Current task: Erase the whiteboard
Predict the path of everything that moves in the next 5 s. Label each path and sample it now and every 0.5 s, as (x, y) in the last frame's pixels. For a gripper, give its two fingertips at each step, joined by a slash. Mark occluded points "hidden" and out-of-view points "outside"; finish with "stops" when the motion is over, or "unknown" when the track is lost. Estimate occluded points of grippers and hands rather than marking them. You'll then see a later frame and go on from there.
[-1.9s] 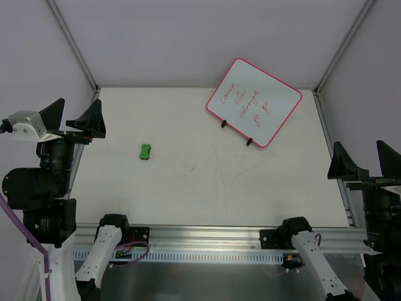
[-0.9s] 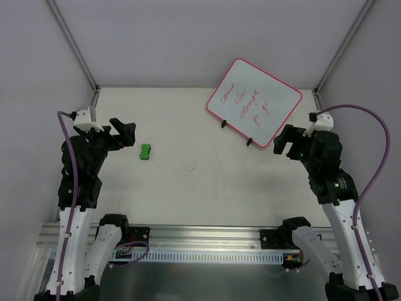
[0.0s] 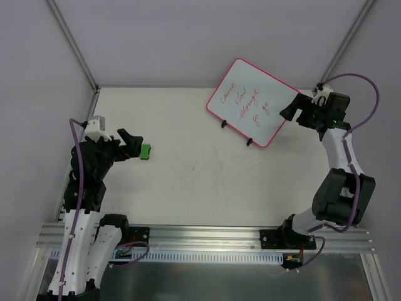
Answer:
red-framed whiteboard: (253, 102) (253, 102) (253, 102) (253, 102) (253, 102) (254, 99) (261, 91) (252, 90) (219, 117) (207, 127) (206, 128)
robot's left gripper: (120, 139)/(141, 136) (120, 139)/(142, 137) (122, 139)/(143, 136) (122, 139)/(144, 136) (122, 140)/(143, 137) (121, 140)/(143, 138) (121, 141)/(142, 139) (122, 144)/(143, 141) (125, 151)/(145, 146) (129, 153)/(149, 147) (133, 152)/(150, 148)
robot's right gripper: (281, 113)/(297, 119) (282, 115)/(293, 120) (281, 110)/(288, 113) (278, 107)/(282, 109) (276, 106)/(276, 106) (277, 104)/(277, 104) (286, 98)/(286, 98) (280, 98)/(280, 98) (241, 124)/(241, 124) (231, 132)/(231, 132) (230, 133)/(230, 133)

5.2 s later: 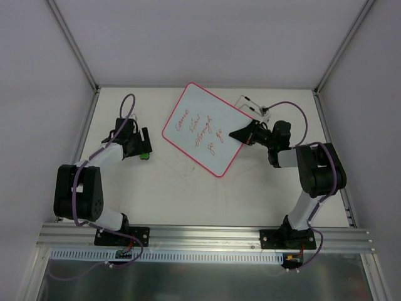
green bone-shaped eraser: (145, 152) (145, 152) (145, 152) (145, 152) (148, 148) (162, 129) (182, 115) (184, 117) (172, 128) (182, 117) (195, 108)
robot's left gripper: (135, 152)/(151, 149) (136, 151)/(151, 148) (139, 149)/(150, 148) (140, 152)/(150, 151) (143, 150)/(148, 150) (160, 123)/(165, 123) (183, 111)/(187, 112) (182, 117)/(187, 117) (170, 128)/(174, 127) (184, 111)/(189, 111) (193, 106)/(197, 107)

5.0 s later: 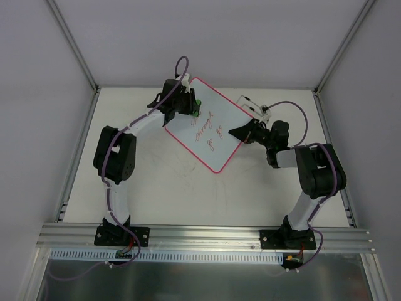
green bone-shaped eraser: (195, 108) (183, 105) (195, 112) (187, 124) (186, 127) (206, 121) (203, 129) (189, 146) (193, 136) (210, 118) (216, 128)
robot's left gripper: (193, 106)/(197, 107) (177, 102)/(181, 102) (197, 113)/(202, 113) (184, 125)/(188, 125) (181, 128)/(186, 127) (207, 119)/(211, 119) (202, 129)/(206, 129) (183, 150)/(187, 148) (189, 135)/(194, 134) (210, 115)/(215, 115) (215, 130)/(220, 131)

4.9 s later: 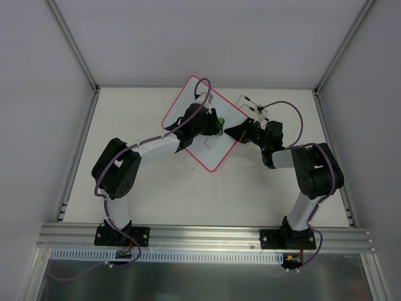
red-framed whiteboard: (204, 122) (204, 122) (203, 123) (204, 122) (200, 124) (197, 127) (195, 131) (195, 134) (212, 119) (246, 85) (265, 77)
green bone-shaped eraser: (219, 126) (203, 135) (194, 136) (212, 156) (198, 160) (163, 141) (145, 150) (130, 156) stops
robot's left gripper: (217, 126)/(221, 127) (200, 135)/(205, 134) (193, 136)/(197, 136) (212, 156)/(216, 156) (197, 160)/(201, 159) (162, 141)/(166, 139) (131, 144)/(135, 141) (121, 159)/(136, 153) (113, 141)/(134, 132) (110, 141)/(132, 133) (109, 144)/(132, 137)
robot's right gripper: (225, 130)/(225, 130) (224, 130)/(224, 130) (223, 131)/(223, 131) (224, 130)/(224, 130) (221, 131)/(221, 131) (219, 133)/(219, 133) (216, 137)/(216, 137) (219, 136)/(219, 136) (234, 124)/(234, 124) (270, 91)/(270, 91) (291, 89)/(291, 89)

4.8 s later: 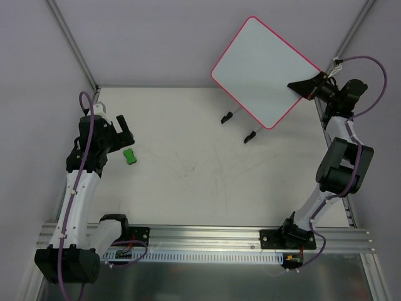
red-framed whiteboard: (264, 72) (266, 85) (265, 91) (263, 98) (260, 102) stops
robot's left gripper: (109, 142)/(131, 134) (110, 146)/(132, 139) (110, 147)/(132, 139) (110, 147)/(132, 140) (110, 148)/(133, 141) (110, 150)/(133, 143) (110, 151)/(132, 143) (110, 151)/(132, 144) (109, 150)/(132, 144) (111, 149)/(134, 144) (90, 123)/(118, 117)
robot's right gripper: (289, 84)/(289, 84) (290, 94)/(290, 94) (288, 98)/(288, 98) (285, 104)/(285, 104) (281, 108)/(281, 108) (280, 110)/(281, 110) (279, 112)/(281, 113) (283, 112)/(286, 116) (297, 119)/(301, 125) (313, 115)/(327, 123) (327, 93)/(355, 98)

